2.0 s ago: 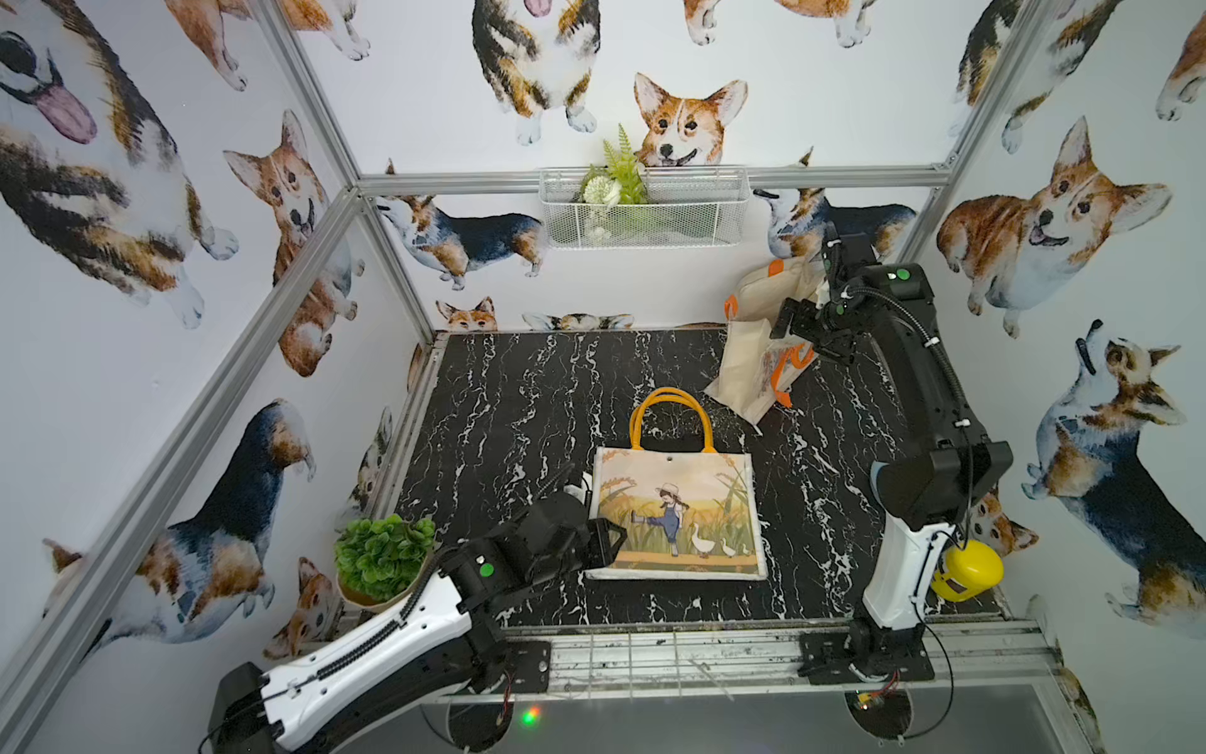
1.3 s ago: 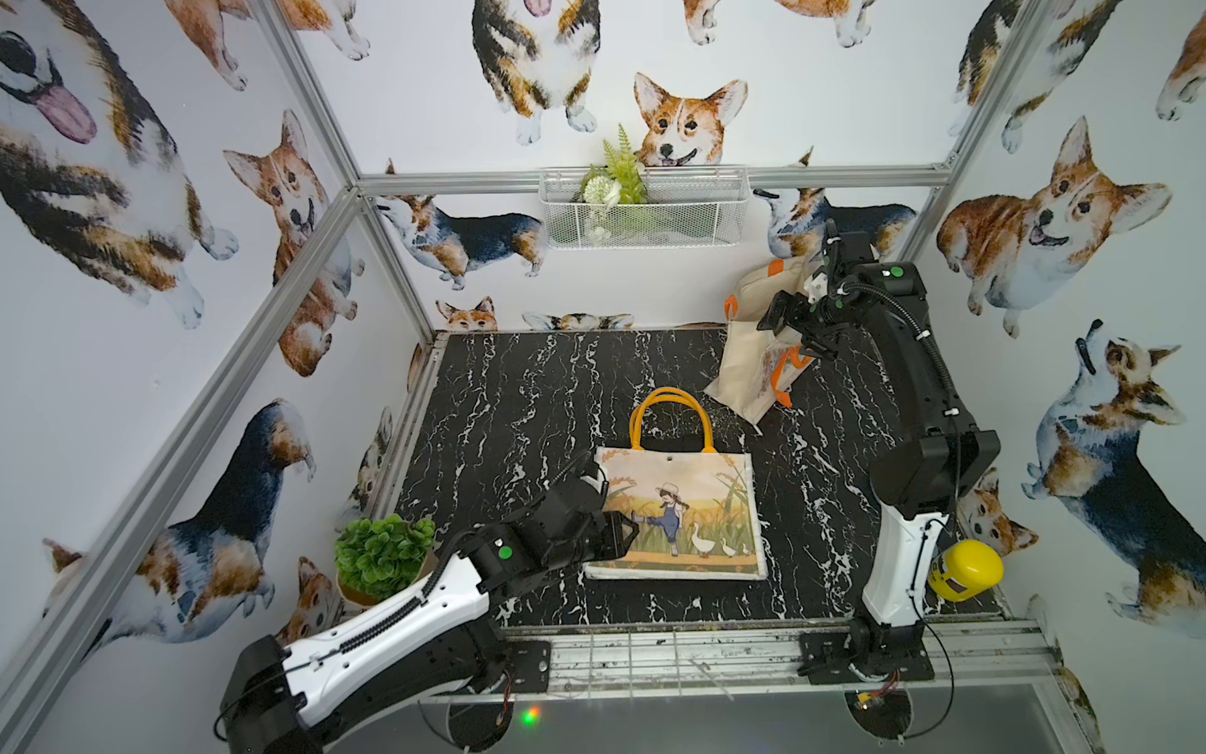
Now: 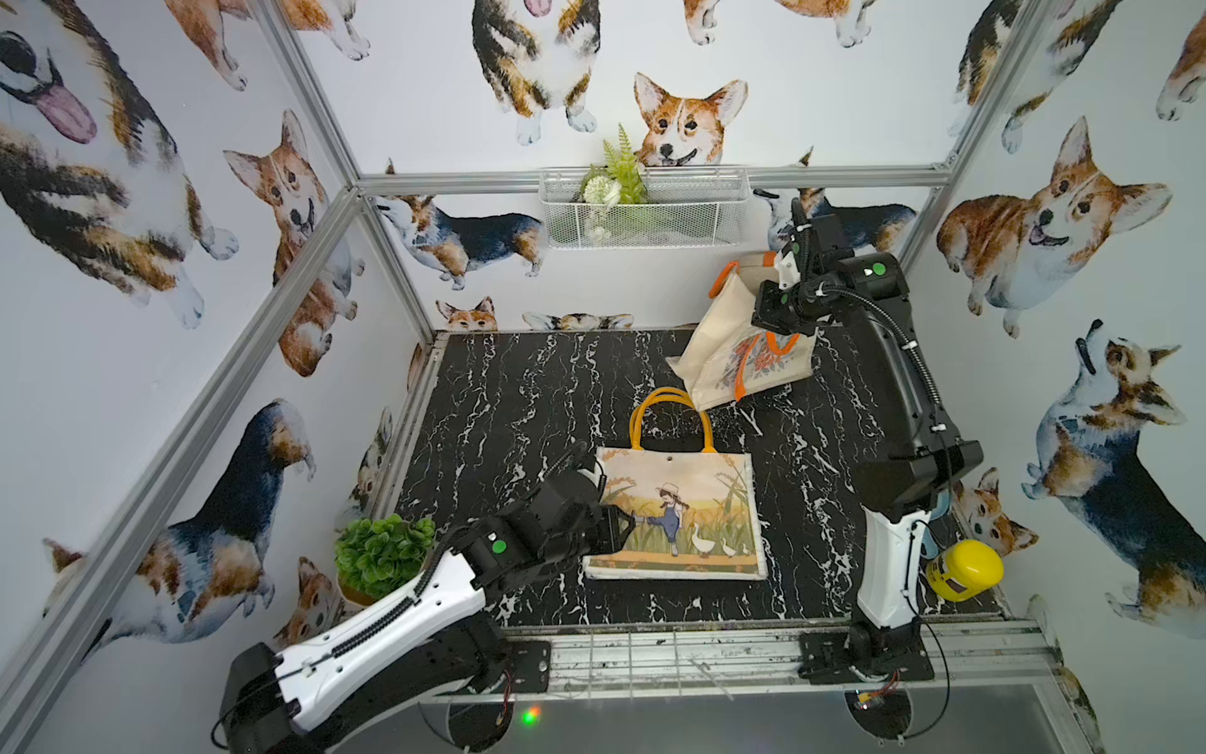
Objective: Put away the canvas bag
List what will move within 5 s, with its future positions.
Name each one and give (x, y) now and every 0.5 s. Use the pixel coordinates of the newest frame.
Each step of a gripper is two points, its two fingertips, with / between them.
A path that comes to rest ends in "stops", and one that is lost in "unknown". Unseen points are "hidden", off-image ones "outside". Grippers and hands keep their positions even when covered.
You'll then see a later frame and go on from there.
floral canvas bag with orange handles: (748, 337) (794, 442) (806, 508) (789, 527) (770, 542) (769, 543) (771, 543) (770, 549) (768, 564) stops
robot's left gripper: (618, 524)/(634, 522) (611, 523)/(628, 522) (608, 518)/(626, 518) (608, 519)/(635, 518) (651, 480)/(673, 485) (691, 491)/(702, 501) (706, 505)/(711, 513) (709, 509)/(713, 518) (691, 515)/(698, 524) (637, 508)/(651, 517) (689, 629)/(689, 630)
robot's right gripper: (755, 320)/(757, 320) (788, 364)/(789, 365) (779, 447)/(780, 447) (753, 500)/(754, 499) (738, 529)/(739, 529) (733, 525)/(734, 525) (716, 515)/(717, 515) (705, 513)/(749, 514) (699, 476)/(738, 480) (768, 526)/(793, 479) (729, 472)/(757, 423)

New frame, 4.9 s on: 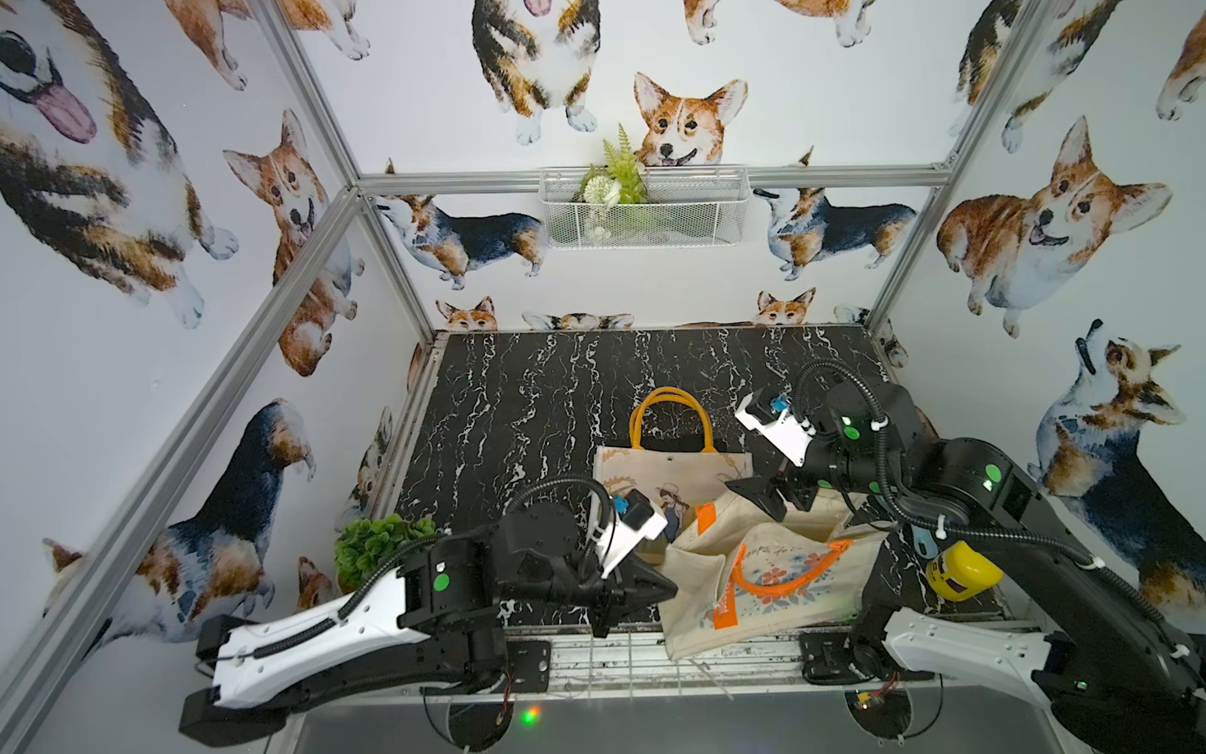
floral canvas bag with orange handles: (769, 567) (772, 564) (774, 558) (788, 582) (792, 592) (785, 592) (785, 587) (787, 590) (784, 596) (782, 596) (762, 572)
robot's left gripper: (676, 592)/(676, 592) (716, 666)/(716, 667) (674, 576)/(674, 577) (650, 554)/(650, 554) (701, 645)/(701, 645) (706, 696)/(706, 696) (679, 617)/(679, 617) (680, 597)/(680, 597) (674, 585)/(674, 585) (676, 584)/(676, 584) (620, 543)/(620, 543)
robot's right gripper: (729, 482)/(756, 430) (713, 463)/(738, 420) (692, 444)/(718, 408) (675, 443)/(686, 417) (708, 505)/(710, 475) (703, 517)/(704, 487) (707, 537)/(707, 508) (717, 564)/(713, 529) (717, 593)/(713, 541) (714, 558)/(714, 550) (728, 512)/(728, 509)

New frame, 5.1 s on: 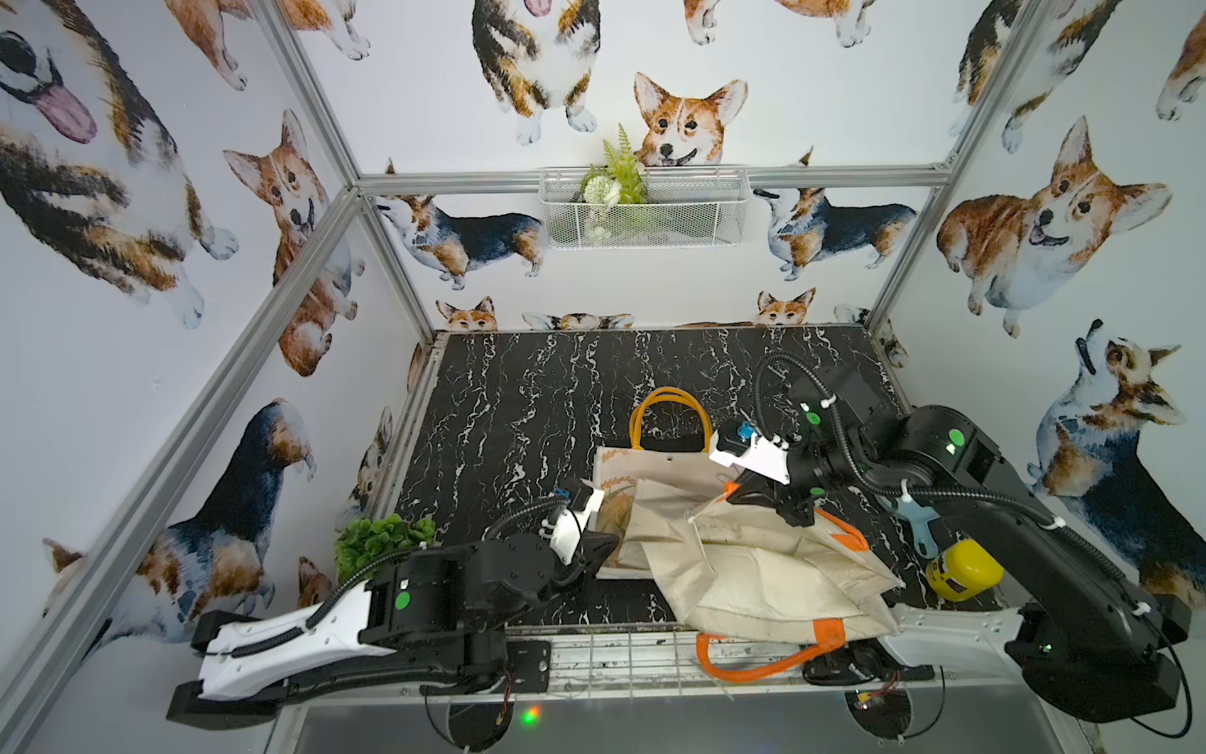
floral canvas bag with orange handles: (757, 565) (743, 515) (756, 484) (776, 457) (791, 435) stops
farm-print canvas bag with yellow handles: (675, 505) (675, 505) (675, 505) (675, 505) (675, 505) (675, 505) (675, 505) (675, 505) (675, 505) (671, 505) (640, 484)
robot's left gripper: (618, 540)/(620, 542) (627, 491)/(643, 502) (674, 497)/(685, 503) (654, 499)/(668, 505) (607, 491)/(628, 494) (576, 531)/(604, 528) (576, 527)/(603, 523) (582, 513)/(600, 507) (583, 497)/(601, 491) (592, 516)/(611, 509) (582, 507)/(596, 501)
robot's right gripper: (729, 497)/(729, 494) (707, 436)/(707, 434) (782, 385)/(784, 384) (814, 353)/(818, 352) (753, 382)/(790, 353) (741, 531)/(777, 527) (735, 535)/(769, 544) (708, 529)/(737, 536) (689, 499)/(726, 502) (737, 535)/(776, 537) (689, 521)/(723, 522)

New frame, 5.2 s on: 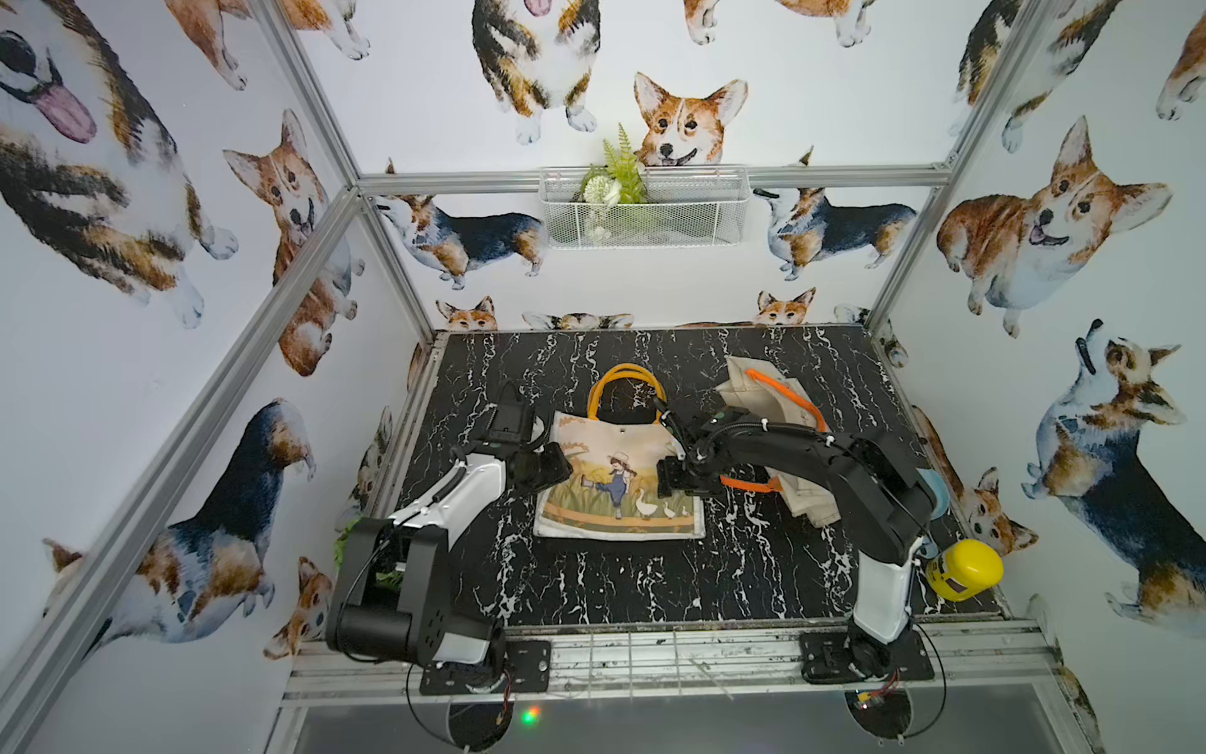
floral canvas bag with orange handles: (782, 439) (784, 443) (784, 443) (784, 443) (784, 443) (784, 443) (784, 443) (784, 443) (781, 439) (761, 422) (714, 469)
farm-print canvas bag with yellow handles: (620, 469) (590, 439) (575, 426) stops
robot's left gripper: (558, 476)/(573, 469) (541, 446)/(554, 439) (509, 416)/(527, 406) (541, 424)/(566, 417) (657, 487)/(681, 488) (674, 493)/(698, 495) (674, 492)/(697, 494) (675, 490)/(699, 492) (668, 499)/(692, 502) (631, 463)/(656, 465) (595, 453)/(620, 453)
robot's right gripper: (661, 495)/(693, 496) (628, 444)/(657, 446) (621, 424)/(657, 426) (733, 429)/(782, 414) (793, 514)/(849, 505) (794, 498)/(807, 531) (811, 504)/(823, 549) (805, 498)/(811, 542) (795, 498)/(795, 503) (761, 440)/(762, 442) (729, 400)/(729, 402)

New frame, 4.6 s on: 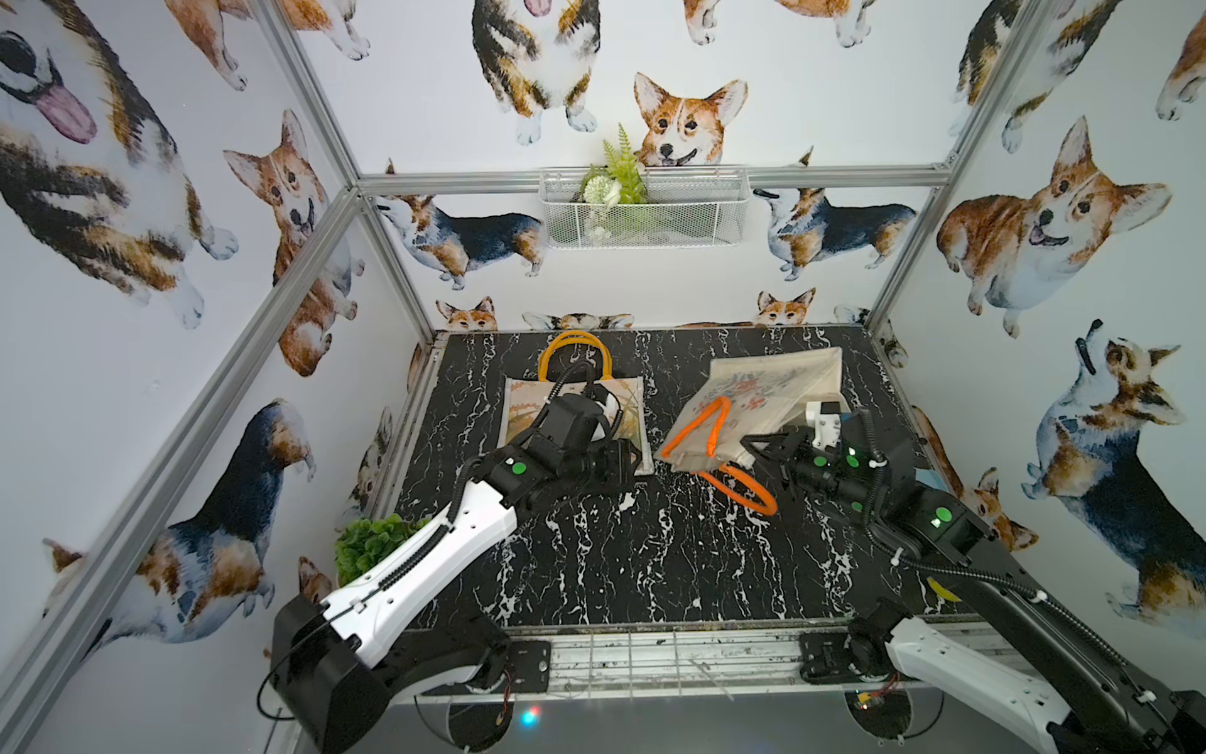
floral canvas bag with orange handles: (754, 417) (704, 482) (690, 513) (651, 494) (610, 471) stops
robot's left gripper: (618, 457)/(642, 457) (589, 449)/(615, 449) (565, 442)/(592, 440) (563, 435)/(590, 432) (568, 468)/(594, 464) (606, 520)/(632, 517) (600, 536)/(623, 531) (592, 526)/(618, 518) (573, 551)/(589, 526) (552, 564)/(569, 535) (568, 541)/(580, 516)
robot's right gripper: (744, 441)/(745, 443) (736, 406)/(736, 408) (741, 458)/(740, 460) (675, 385)/(674, 400) (689, 357)/(685, 394) (669, 405)/(685, 427) (652, 484)/(671, 504) (660, 445)/(679, 465) (673, 465)/(693, 486) stops

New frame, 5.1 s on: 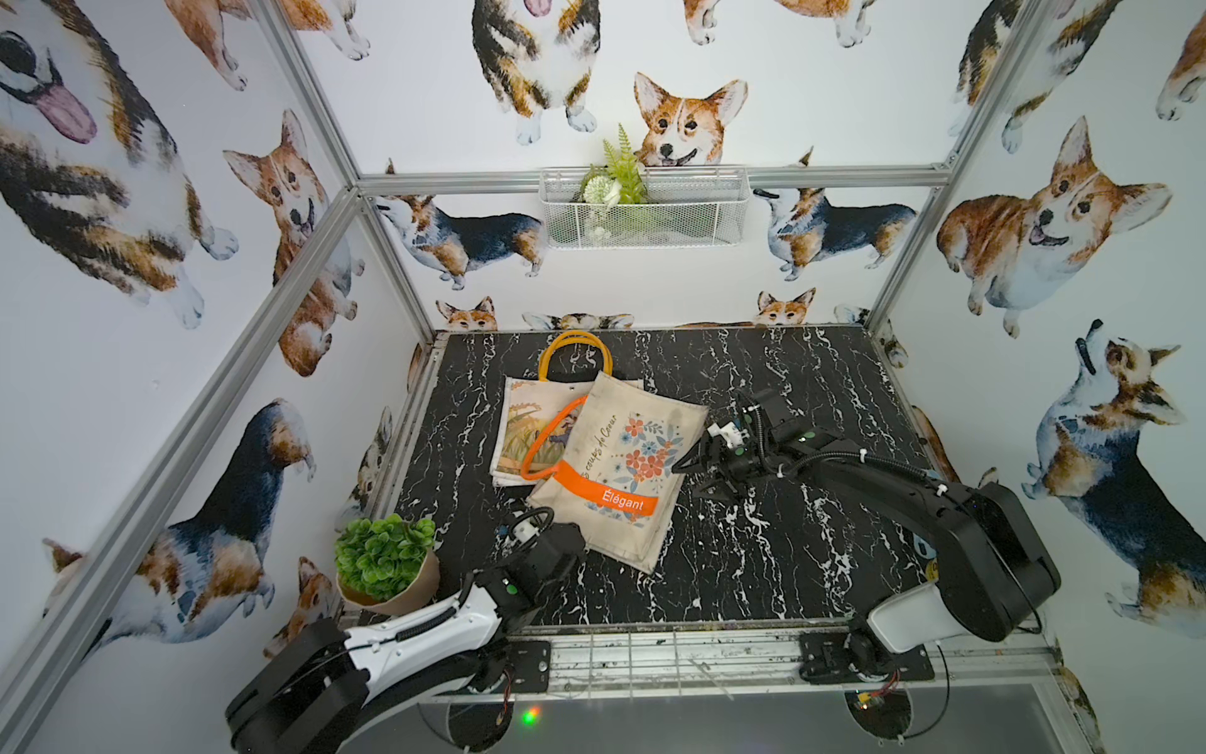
floral canvas bag with orange handles: (616, 467) (620, 466) (699, 484) (757, 529) (741, 520) (711, 492) (699, 481) (688, 471) stops
robot's left gripper: (570, 538)/(576, 526) (573, 525)/(573, 524) (665, 508)/(665, 508) (692, 559)/(692, 559) (659, 490)/(659, 490) (636, 420)/(636, 420) (610, 439)/(610, 439) (603, 492)/(618, 489) (596, 488)/(611, 485) (590, 503)/(609, 498) (609, 497)/(609, 497)
robot's right gripper: (675, 469)/(693, 491) (688, 447)/(707, 468) (763, 414)/(793, 432) (767, 436)/(800, 451) (772, 476)/(810, 496) (759, 501)/(796, 524) (745, 491)/(777, 518) (743, 487)/(767, 517) (742, 485)/(765, 516) stops

